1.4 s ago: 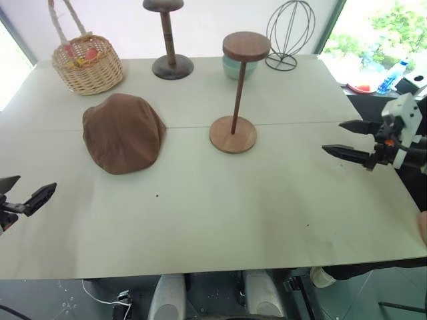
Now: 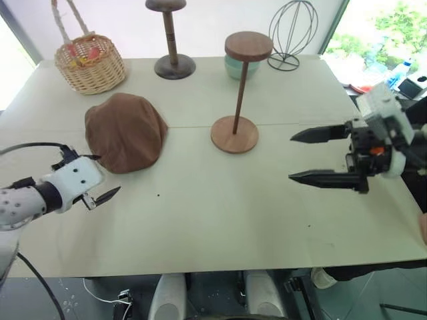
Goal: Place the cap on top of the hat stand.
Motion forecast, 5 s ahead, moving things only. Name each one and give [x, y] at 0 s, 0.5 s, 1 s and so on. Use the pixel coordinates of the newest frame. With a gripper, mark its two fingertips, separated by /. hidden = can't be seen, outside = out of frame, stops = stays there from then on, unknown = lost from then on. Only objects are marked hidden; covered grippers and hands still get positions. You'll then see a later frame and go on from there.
brown flat cap: [125, 133] [129, 131] [133, 128] [133, 117] [132, 99] [171, 21] [265, 17] [257, 61] [253, 71] [246, 71] [244, 70]
left gripper: [101, 157]/[121, 186] [112, 143]/[127, 167] [121, 130]/[133, 147] [120, 116]/[128, 128] [116, 102]/[121, 110] [138, 22]/[142, 31] [222, 9]/[225, 18] [228, 57]/[228, 66] [211, 51]/[215, 89] [173, 83]/[177, 120] [154, 83]/[153, 104]
right gripper: [290, 139]/[288, 176] [283, 137]/[278, 174] [277, 132]/[268, 169] [283, 125]/[272, 161] [295, 117]/[282, 152] [336, 88]/[318, 124] [349, 72]/[328, 108] [345, 70]/[322, 106] [340, 72]/[317, 108] [319, 77]/[296, 118] [264, 77]/[241, 118]

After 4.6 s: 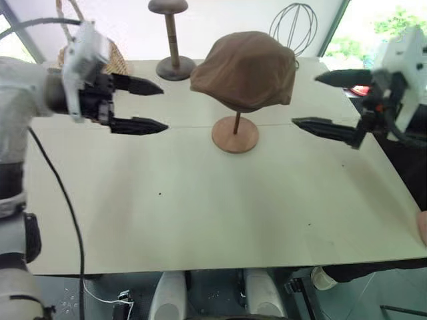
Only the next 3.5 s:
brown flat cap: [245, 71] [244, 69] [243, 69] [250, 58] [257, 47] [260, 44] [245, 62] [240, 72]
left gripper: [164, 92]/[169, 127] [151, 81]/[149, 98] [155, 75]/[153, 92] [154, 72]/[152, 90] [153, 70]/[151, 89] [151, 68]/[149, 87] [153, 62]/[152, 81] [151, 61]/[150, 79]
right gripper: [314, 79]/[291, 120] [252, 76]/[228, 117] [240, 68]/[222, 110] [255, 53]/[243, 87] [276, 33]/[266, 62] [293, 32]/[285, 55] [267, 64]/[264, 85] [265, 81]/[248, 114]

